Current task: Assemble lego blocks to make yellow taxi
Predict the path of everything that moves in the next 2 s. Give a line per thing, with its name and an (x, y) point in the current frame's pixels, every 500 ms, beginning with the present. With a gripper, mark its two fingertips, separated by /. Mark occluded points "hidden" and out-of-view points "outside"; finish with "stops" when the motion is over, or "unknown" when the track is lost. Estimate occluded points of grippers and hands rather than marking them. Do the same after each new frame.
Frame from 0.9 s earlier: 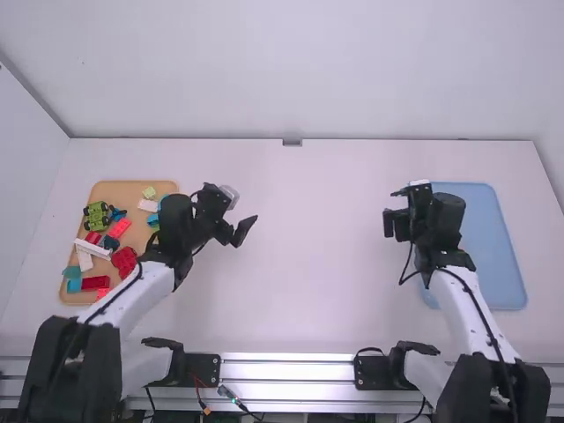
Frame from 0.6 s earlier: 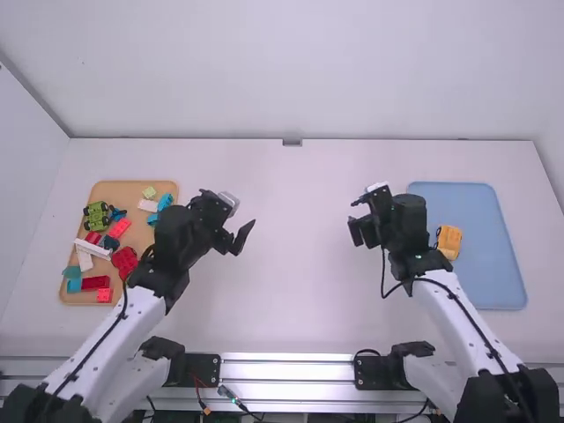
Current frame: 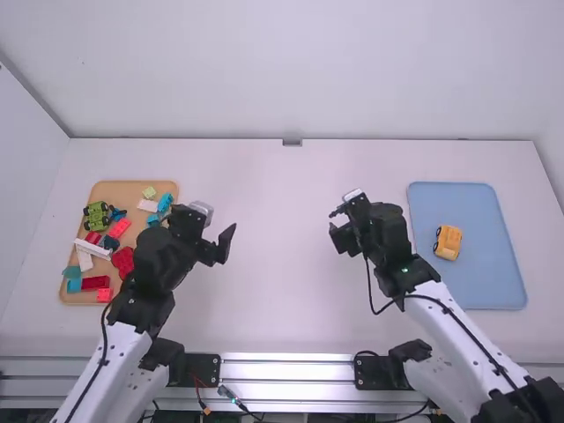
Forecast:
robot's left gripper: (201, 211)/(234, 225) (175, 241)/(198, 243) (178, 244)/(188, 244) (181, 242)/(182, 242) (181, 242)/(181, 242)
robot's right gripper: (332, 223)/(363, 205) (377, 239)/(400, 238) (389, 261)/(398, 261) (400, 248)/(400, 248) (405, 243)/(405, 243)

